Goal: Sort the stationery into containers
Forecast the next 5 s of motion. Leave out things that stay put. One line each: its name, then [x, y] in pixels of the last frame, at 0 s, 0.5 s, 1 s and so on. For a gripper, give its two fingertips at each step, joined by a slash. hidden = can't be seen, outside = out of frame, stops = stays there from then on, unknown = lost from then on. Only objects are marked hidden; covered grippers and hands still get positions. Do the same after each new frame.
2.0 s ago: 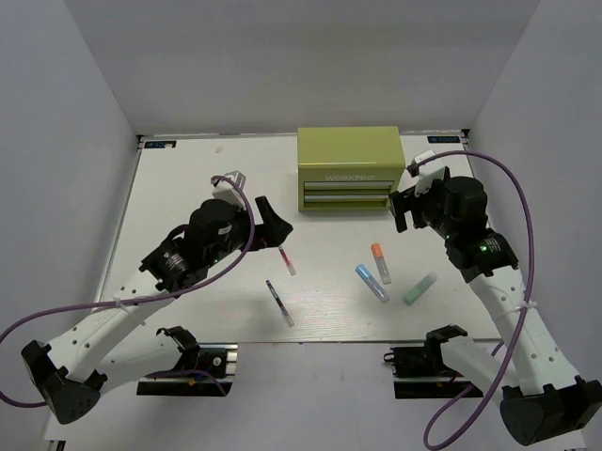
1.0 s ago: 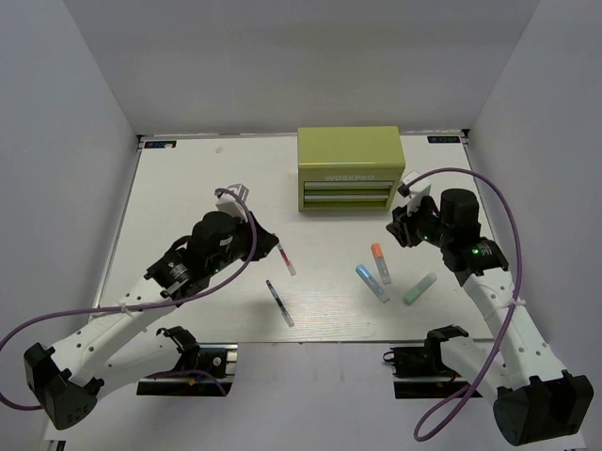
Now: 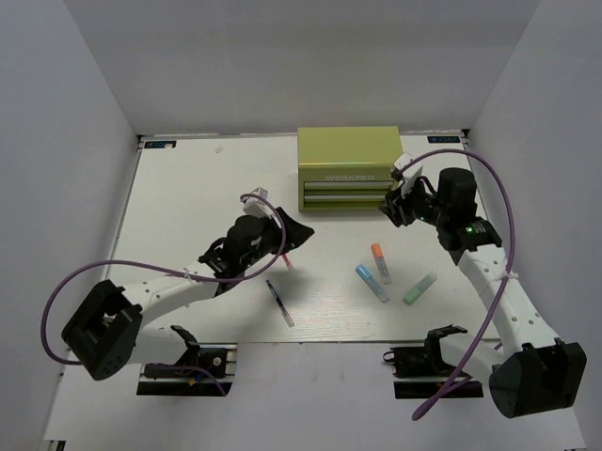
robot's left gripper: [299, 233]/[312, 229] [308, 217]/[314, 211] [312, 212]/[316, 207] [314, 210]/[317, 205] [322, 205]/[326, 200] [327, 196]/[330, 191] [329, 195]/[332, 190] [330, 188]/[333, 184] [327, 185]/[329, 181] stops
robot's right gripper: [378, 205]/[388, 195] [373, 171]/[383, 159] [361, 161]/[370, 149] [358, 155]/[366, 144] [357, 154]/[365, 144] [357, 152]/[365, 141] [357, 151]/[365, 140] [358, 151]/[366, 140] stops

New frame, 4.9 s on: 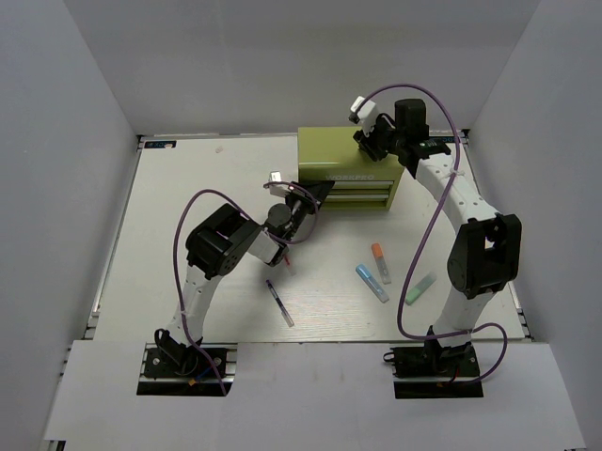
robot's left gripper: [329, 182]/[330, 180] [329, 183]/[330, 181] [316, 198]/[317, 198] [318, 198]/[321, 193] [324, 184]/[327, 179] [325, 185]/[328, 180] [328, 183]/[330, 181] stops

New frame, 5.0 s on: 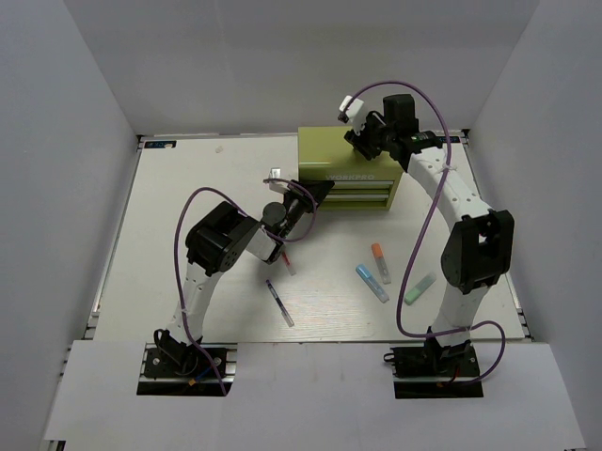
robot's left gripper: [332, 184]/[333, 183] [335, 194]/[335, 194] [331, 215]/[332, 214] [326, 197]/[331, 201] [303, 147]/[327, 151] [298, 153]/[321, 154] [303, 147]/[325, 148] [306, 149]/[327, 151] [314, 144]/[333, 148] [317, 144]/[335, 147] [321, 144]/[340, 147]
robot's right gripper: [354, 148]/[360, 138] [354, 148]/[360, 138] [352, 151]/[361, 137] [354, 192]/[370, 168] [347, 234]/[365, 229] [355, 221]/[367, 227] [351, 218]/[365, 215] [350, 219]/[363, 217] [356, 209]/[368, 213] [351, 199]/[358, 202] [352, 194]/[359, 198]

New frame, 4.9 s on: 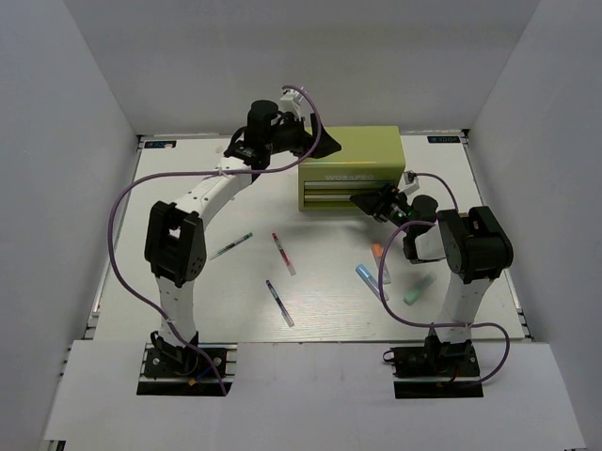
robot's left gripper: [320, 143]/[339, 146] [319, 144]/[338, 147] [308, 162]/[326, 165] [305, 187]/[321, 187] [303, 193]/[318, 193] [302, 192]/[317, 193] [302, 196]/[316, 197] [299, 194]/[313, 196] stops
robot's right gripper: [352, 196]/[359, 200] [352, 205]/[358, 205] [354, 216]/[364, 199] [371, 217]/[387, 193] [371, 233]/[374, 225] [362, 216]/[363, 209] [358, 198]/[360, 190] [355, 195]/[357, 188] [355, 188]/[358, 182] stops

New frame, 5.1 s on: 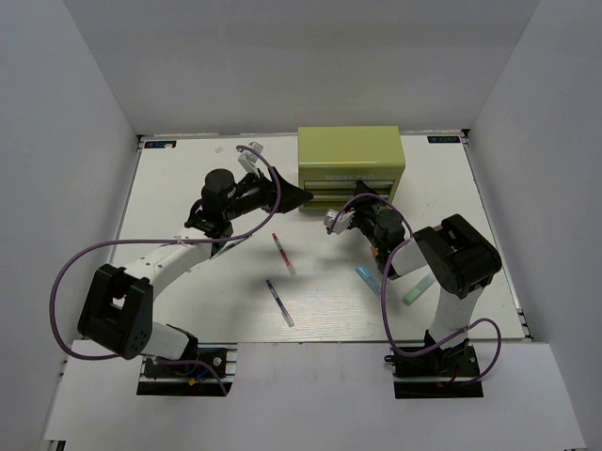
green toolbox top drawer: [348, 175] [348, 175] [348, 175] [348, 177] [349, 184] [350, 192] stops
robot's left gripper: [298, 193]/[312, 194] [297, 192]/[311, 194] [297, 192]/[311, 194] [298, 191]/[312, 193] [303, 188]/[316, 189] [301, 187]/[315, 189] [299, 185]/[313, 188] [291, 191]/[306, 194] [271, 208]/[291, 205] [260, 226]/[283, 219] [258, 227]/[280, 220]
robot's right gripper: [357, 187]/[359, 181] [357, 186]/[360, 179] [359, 181]/[359, 181] [360, 186]/[360, 186] [362, 197]/[362, 197] [363, 207]/[363, 206] [363, 209]/[364, 206] [367, 213]/[371, 202] [386, 219]/[395, 209] [372, 231]/[378, 224] [370, 275]/[380, 260]

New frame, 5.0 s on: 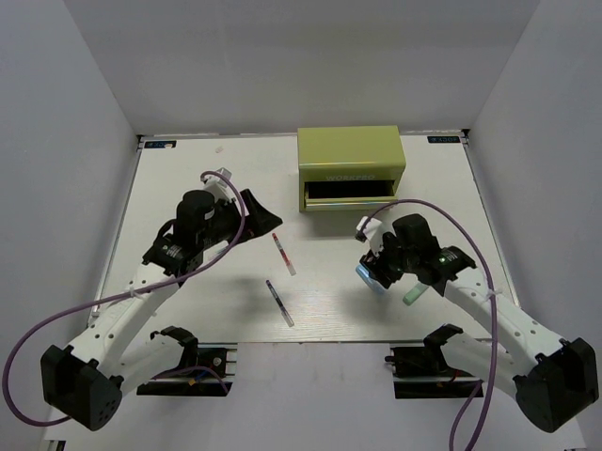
orange-capped highlighter: hidden hidden hidden [373, 262] [368, 258] [365, 217] hidden hidden [350, 187] hidden hidden
robot's left gripper: [258, 227]/[280, 220] [256, 231]/[278, 225] [258, 228]/[280, 223] [265, 217]/[285, 216] [275, 225]/[294, 227] [281, 231]/[299, 235] [296, 233]/[314, 241] [307, 235]/[324, 248] [320, 234]/[337, 249] [347, 245]/[348, 246] [369, 271]/[384, 283]
robot's right gripper: [370, 275]/[380, 260] [378, 277]/[388, 264] [375, 274]/[385, 265] [376, 271]/[385, 263] [375, 274]/[378, 269] [368, 221]/[371, 214] [368, 182]/[370, 175] [363, 177]/[364, 170] [363, 183]/[364, 173] [375, 173]/[375, 173] [409, 202]/[429, 192]

